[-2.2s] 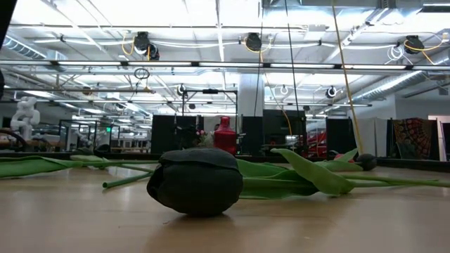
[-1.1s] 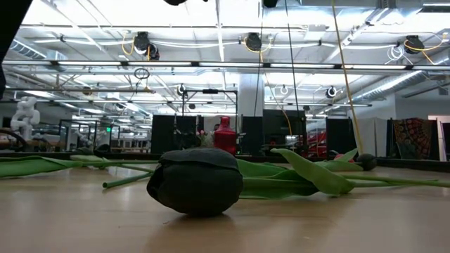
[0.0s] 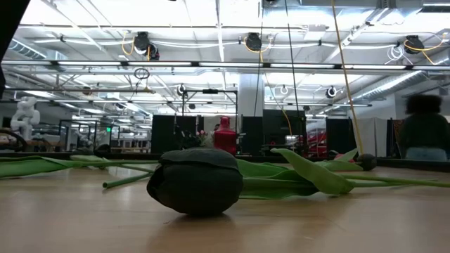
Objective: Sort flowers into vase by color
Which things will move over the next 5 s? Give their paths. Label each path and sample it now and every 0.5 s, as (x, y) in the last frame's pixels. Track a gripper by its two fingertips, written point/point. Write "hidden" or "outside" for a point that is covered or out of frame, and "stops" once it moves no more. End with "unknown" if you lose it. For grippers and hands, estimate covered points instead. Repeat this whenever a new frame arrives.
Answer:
robot's left gripper: outside outside outside (274, 47)/(285, 28) (271, 42)/(283, 23) (270, 36)/(282, 15) (274, 34)/(288, 15) (277, 35)/(290, 18) stops

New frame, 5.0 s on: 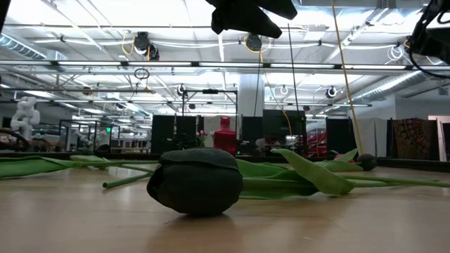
robot's left gripper: (279, 33)/(292, 15) (279, 33)/(292, 15) (282, 29)/(296, 11) (285, 29)/(297, 13) (292, 24)/(302, 4) (257, 33)/(266, 16) (228, 48)/(236, 35) (214, 48)/(222, 34) (207, 38)/(213, 20) (208, 38)/(216, 23) (207, 43)/(214, 32)
robot's right gripper: outside outside outside outside outside/(381, 20) (372, 33)/(364, 46) (361, 44)/(352, 54) (416, 14)/(372, 46) (389, 5)/(361, 28) (344, 26)/(343, 34) (301, 39)/(297, 48)

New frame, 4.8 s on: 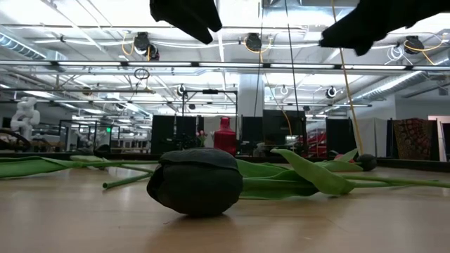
red tulip: (44, 165) (44, 165) (44, 165) (44, 165) (44, 165) (45, 131) (59, 60) (105, 40) (134, 51) (149, 49) (151, 50)
robot's left gripper: (210, 40)/(218, 28) (172, 54)/(177, 50) (125, 101)/(128, 106) (89, 127)/(85, 136) (89, 164)/(86, 174) (90, 147)/(89, 147) (116, 61)/(115, 60) (148, 55)/(148, 54) (171, 62)/(171, 61) (187, 56)/(187, 55) (187, 56)/(187, 56)
robot's right gripper: (320, 37)/(317, 45) (283, 47)/(279, 56) (274, 65)/(271, 72) (275, 67)/(272, 74) (278, 73)/(274, 80) (278, 74)/(275, 81) (275, 68)/(273, 76) (269, 51)/(267, 62) (270, 46)/(266, 60) (271, 57)/(268, 66) (269, 60)/(269, 61)

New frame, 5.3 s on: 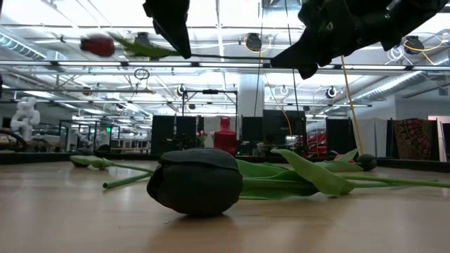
red tulip: (152, 51) hidden hidden hidden hidden hidden hidden hidden (280, 17) (311, 21) (302, 27)
robot's left gripper: (188, 57)/(188, 55) (175, 7)/outside outside outside outside outside outside outside outside outside outside
robot's right gripper: (270, 63)/(270, 64) (275, 51)/(275, 52) outside outside outside outside outside outside outside outside outside/(275, 1)

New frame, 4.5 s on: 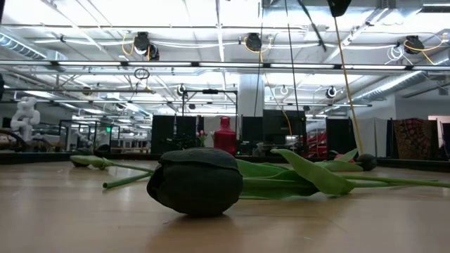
red tulip: (311, 21) (302, 27) (292, 33) (290, 40) (304, 34) (321, 28) (325, 23) (326, 19) (318, 24) (301, 34) (295, 35)
robot's left gripper: outside outside outside outside (263, 1)/outside outside outside outside outside (304, 43)/(305, 42) (304, 31)/(304, 30)
robot's right gripper: outside outside/(275, 1) outside/(269, 7) (268, 9)/(268, 10) outside outside outside outside outside outside outside

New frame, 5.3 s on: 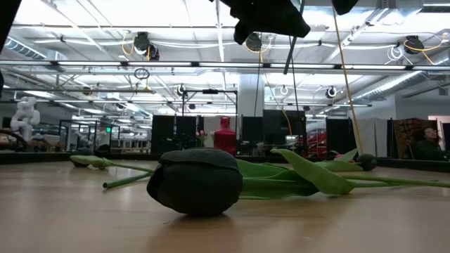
red tulip: (295, 35) (292, 38) (313, 37) (346, 35) hidden hidden hidden hidden hidden hidden hidden
robot's left gripper: (305, 30)/(305, 30) (300, 39)/(300, 38) (299, 38)/(303, 33) (285, 36)/(294, 20) (280, 41)/(289, 27) (279, 39)/(288, 23) (279, 39)/(288, 23) (279, 39)/(288, 23) (279, 39)/(288, 23) (279, 39)/(288, 23) (313, 20)/(327, 1)

